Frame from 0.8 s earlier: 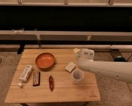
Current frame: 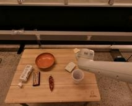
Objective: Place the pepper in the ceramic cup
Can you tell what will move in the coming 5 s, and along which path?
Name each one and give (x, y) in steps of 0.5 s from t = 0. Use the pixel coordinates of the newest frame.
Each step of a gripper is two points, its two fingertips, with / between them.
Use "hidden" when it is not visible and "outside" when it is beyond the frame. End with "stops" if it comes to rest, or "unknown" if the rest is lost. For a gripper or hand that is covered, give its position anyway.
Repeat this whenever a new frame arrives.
robot's right gripper: (81, 62)/(73, 50) (81, 62)/(73, 50) (81, 62)/(73, 50) (80, 61)/(71, 50) (70, 58)/(58, 50) (66, 63)/(50, 62) (64, 68)/(50, 75) (63, 74)/(49, 82) (62, 76)/(48, 84) (64, 75)/(49, 82) (59, 76)/(45, 82)

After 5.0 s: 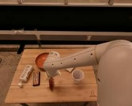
red chili pepper: (51, 83) (51, 83) (51, 83) (51, 83) (54, 83) (61, 79) (70, 74) (77, 71) (78, 75) (77, 75) (77, 76)
robot's right gripper: (59, 76)/(45, 82) (54, 78)/(41, 85) (54, 80)/(40, 87) (52, 82)/(44, 86) (52, 82)/(51, 82) (59, 77)/(59, 78) (68, 71)/(67, 71) (76, 68)/(75, 68) (79, 71)/(72, 71) (81, 71)/(70, 72) (83, 69)/(72, 70)

